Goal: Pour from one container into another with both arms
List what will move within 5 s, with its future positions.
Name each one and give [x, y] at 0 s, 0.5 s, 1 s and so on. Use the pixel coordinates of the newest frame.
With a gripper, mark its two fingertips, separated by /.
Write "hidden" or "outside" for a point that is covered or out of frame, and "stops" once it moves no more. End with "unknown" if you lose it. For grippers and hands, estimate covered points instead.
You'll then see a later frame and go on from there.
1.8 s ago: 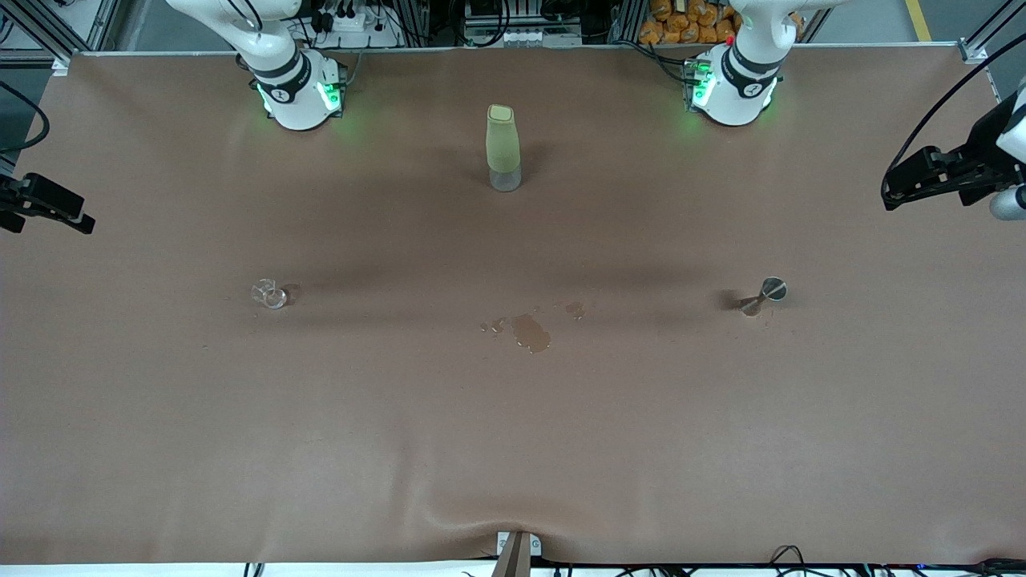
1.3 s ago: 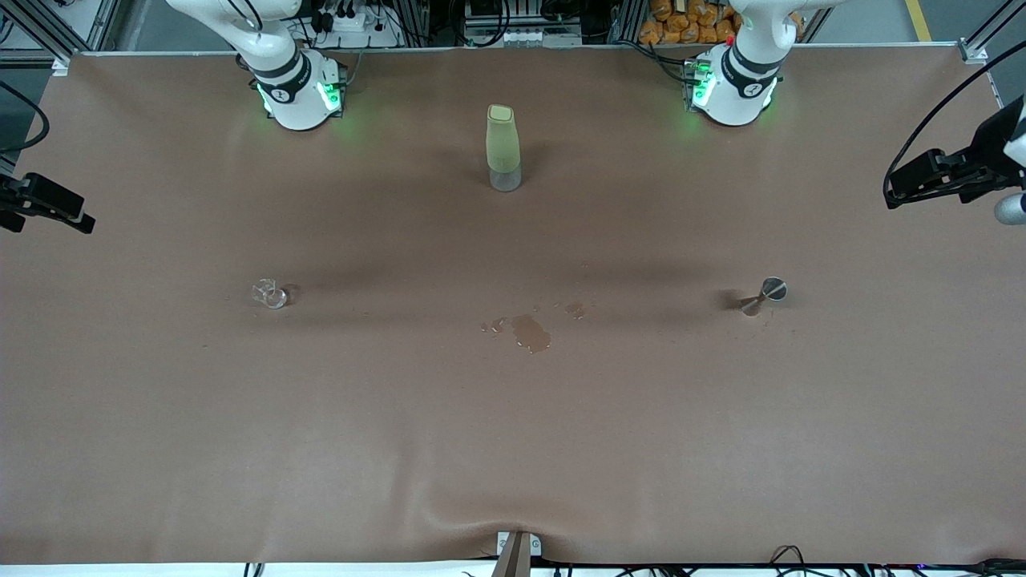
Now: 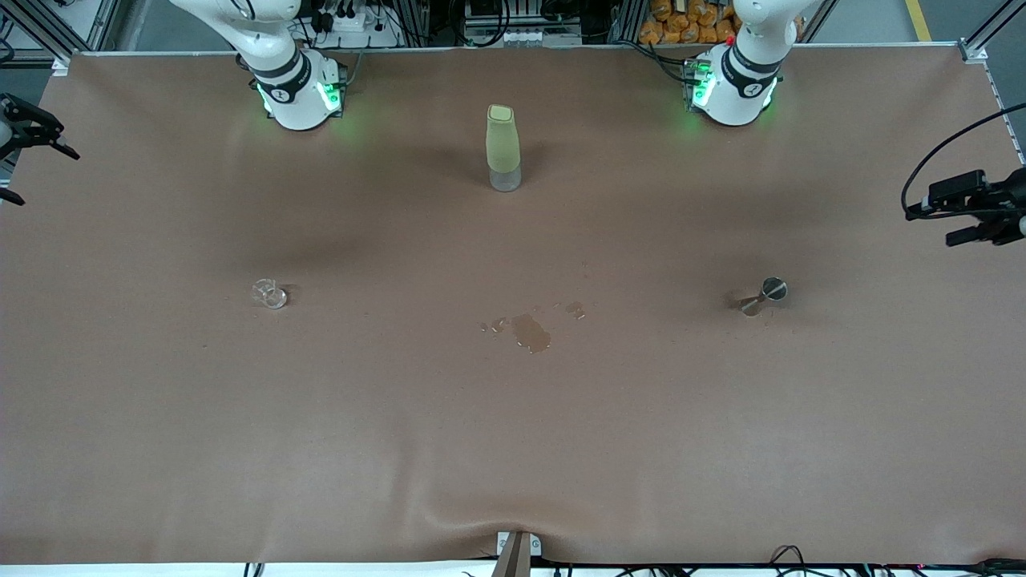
robot's left gripper: [906, 217]/[944, 241] [880, 236]/[899, 271] [842, 269]/[851, 311] [813, 266]/[817, 308] [802, 275]/[809, 313] [780, 277]/[785, 315] [774, 277]/[778, 315] [769, 278]/[772, 313] [759, 284]/[761, 313] stops
robot's right gripper: [26, 200]/[76, 158] [58, 215]/[75, 161] [66, 231]/[80, 181] [105, 266]/[119, 223] [166, 296]/[181, 257] [202, 303]/[217, 264] [216, 308]/[232, 270] [232, 308]/[247, 271] [254, 311]/[267, 273] [262, 315]/[275, 277] [272, 319]/[286, 281]

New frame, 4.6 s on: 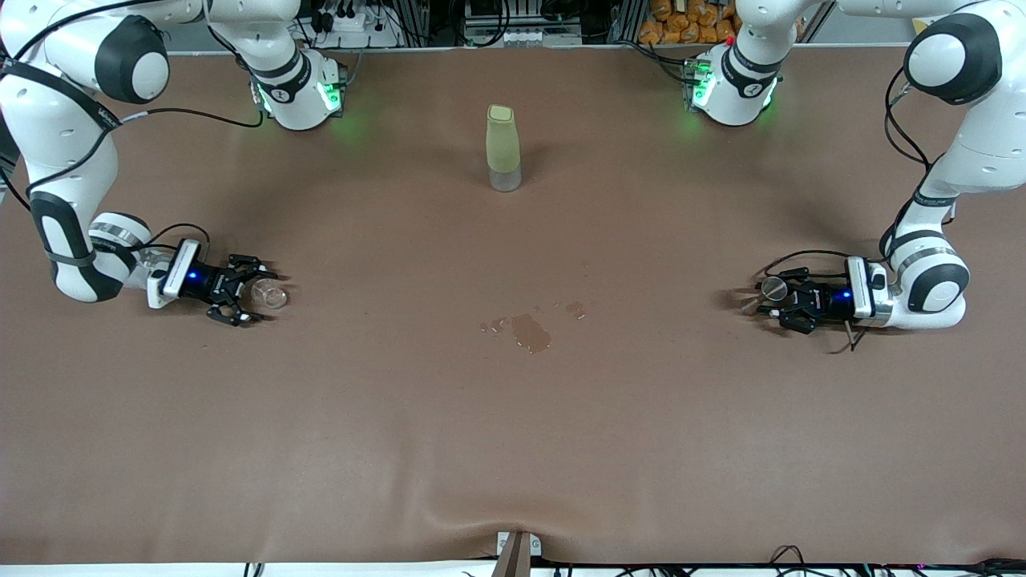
small clear glass: [269, 293] [271, 295] [272, 295] [277, 295] [278, 299] [262, 301] [244, 287] [246, 271] [295, 267] [356, 270] [401, 274]
metal jigger: [763, 297] [763, 296] [763, 295] [763, 294] [755, 294] [722, 297] [652, 302] [577, 308] [523, 313] [495, 321] [488, 328]
robot's left gripper: [757, 287]/[759, 310] [756, 290]/[757, 307] [755, 293]/[756, 303] [755, 292]/[756, 300] [750, 293]/[750, 301] [720, 292]/[719, 301] [652, 299]/[650, 308] [568, 302]/[566, 311] [506, 302]/[505, 312] [492, 319]/[492, 329] [484, 323]/[484, 334]
robot's right gripper: [263, 316]/[277, 279] [274, 319]/[287, 282] [287, 314]/[295, 290] [300, 305]/[302, 298] [308, 308]/[309, 301] [295, 311]/[297, 304] [267, 296]/[268, 288] [282, 272]/[283, 263] [335, 278]/[336, 269] [396, 281]/[397, 271] [444, 283]/[445, 274]

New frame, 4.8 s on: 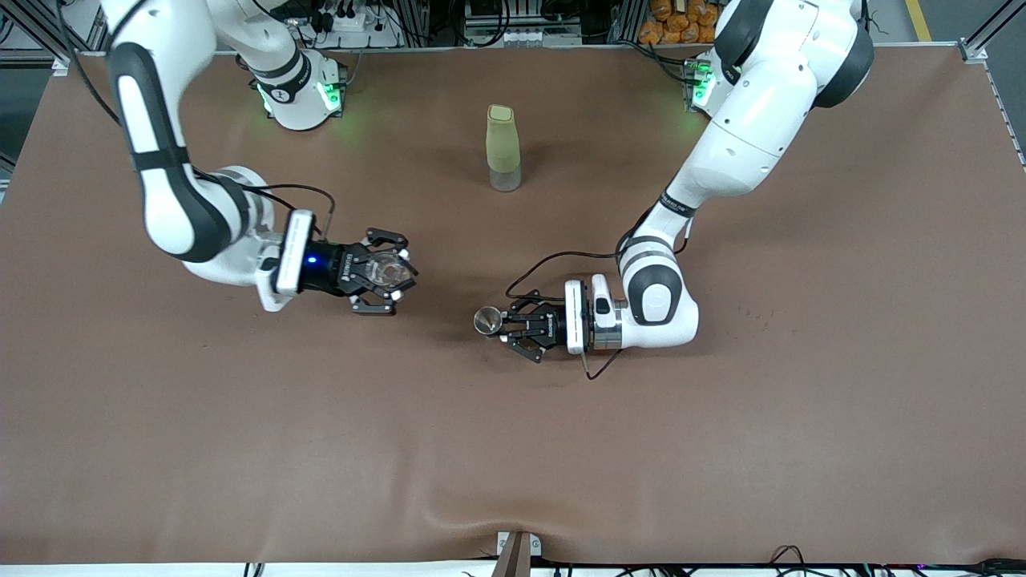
small clear glass: [388, 272] [428, 277] [465, 285] [482, 288] [485, 290] [487, 288] stops
robot's right gripper: [428, 282]/[430, 273] [470, 284]/[471, 276] [501, 295]/[502, 286] [523, 296]/[524, 287] [522, 296]/[523, 288] [527, 291]/[528, 283] [528, 289]/[529, 281] [530, 285]/[530, 277] stops

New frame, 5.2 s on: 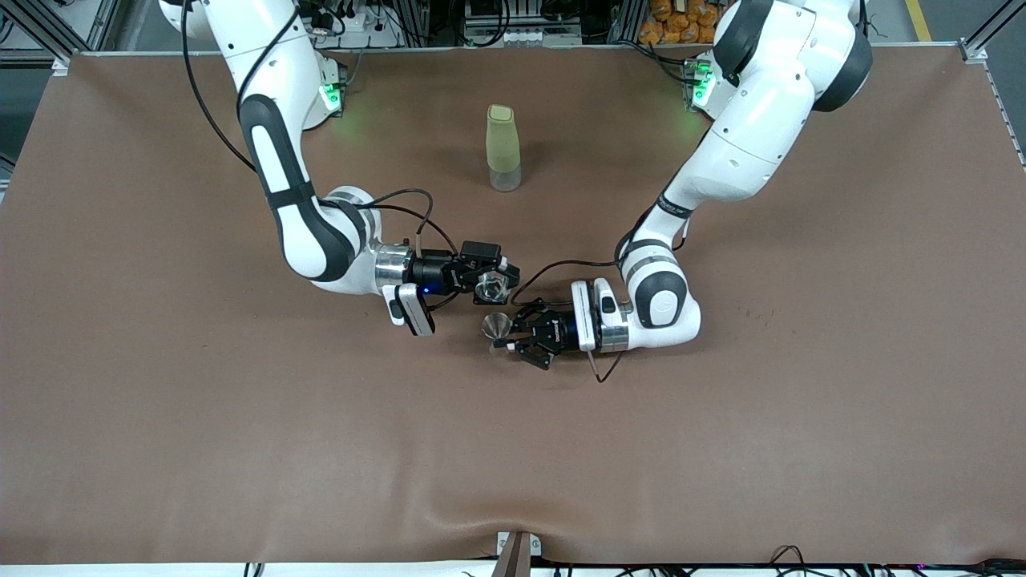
small clear glass: [492, 285] [493, 285] [496, 286] [498, 287] [499, 286] [499, 284] [499, 282] [499, 285] [455, 293] [388, 303] [316, 300]
metal jigger: [497, 333] [499, 333] [497, 330] [497, 329] [498, 329] [500, 330] [500, 330] [500, 330] [526, 337] [566, 347] [633, 339]
robot's left gripper: [492, 334]/[492, 344] [493, 334]/[494, 344] [492, 332]/[493, 342] [491, 328]/[491, 338] [494, 330]/[495, 341] [495, 331]/[495, 341] [494, 330]/[495, 341] [494, 330]/[495, 340] [497, 332]/[498, 342] [548, 349]/[549, 359] [639, 343]/[639, 353]
robot's right gripper: [533, 279]/[532, 273] [534, 278]/[533, 273] [537, 277]/[536, 272] [539, 278]/[538, 274] [539, 278]/[538, 275] [539, 279]/[538, 277] [539, 278]/[537, 276] [539, 279]/[537, 277] [516, 286]/[516, 280] [431, 303]/[430, 295] [349, 304]/[348, 295]

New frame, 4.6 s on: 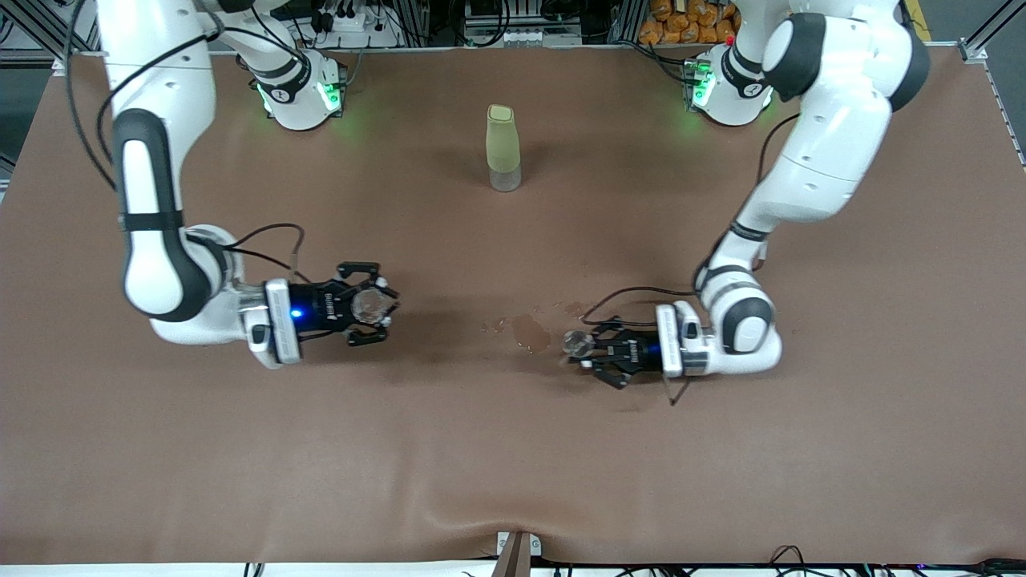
small clear glass: [374, 305] [301, 299] [261, 295] [251, 294] [254, 296] [258, 298] [262, 300] stops
metal jigger: [574, 349] [649, 336] [706, 320] [735, 308] [737, 305] [741, 301] stops
robot's left gripper: [564, 349]/[565, 360] [657, 338]/[656, 347] [703, 314]/[703, 324] [731, 305]/[730, 314] [733, 301]/[732, 310] [737, 296]/[737, 305] [740, 294]/[740, 302] [741, 287]/[740, 305] [770, 272]/[765, 312] [822, 279]/[815, 322] [842, 285]/[835, 322]
robot's right gripper: [413, 303]/[412, 295] [332, 302]/[332, 293] [283, 296]/[283, 289] [282, 299]/[282, 293] [281, 305]/[282, 299] [284, 308]/[285, 302] [288, 307]/[288, 301] [289, 312]/[290, 296] [278, 324]/[281, 285] [229, 314]/[227, 272] [145, 302]/[143, 256]

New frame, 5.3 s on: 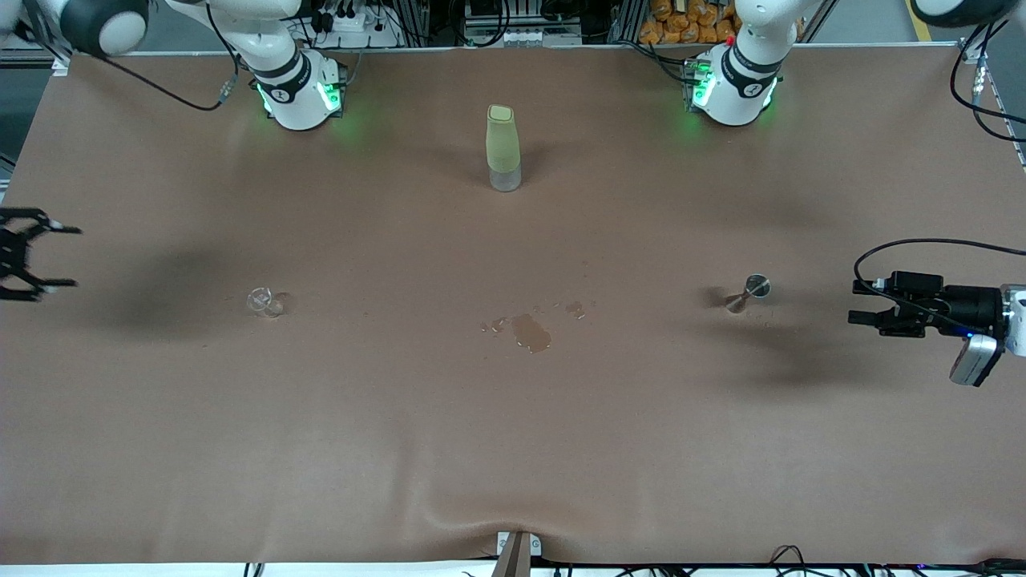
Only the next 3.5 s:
robot's left gripper: [853, 288]/[849, 315] [813, 295]/[832, 309] [816, 291]/[868, 305] [899, 289]/[962, 299] [921, 236]/[993, 239] [925, 205]/[996, 204] [895, 201]/[963, 199] [883, 191]/[952, 191]
robot's right gripper: [74, 281]/[80, 233] outside/[12, 181] outside/[37, 131] [30, 152]/[96, 140] [47, 165]/[112, 156] stops

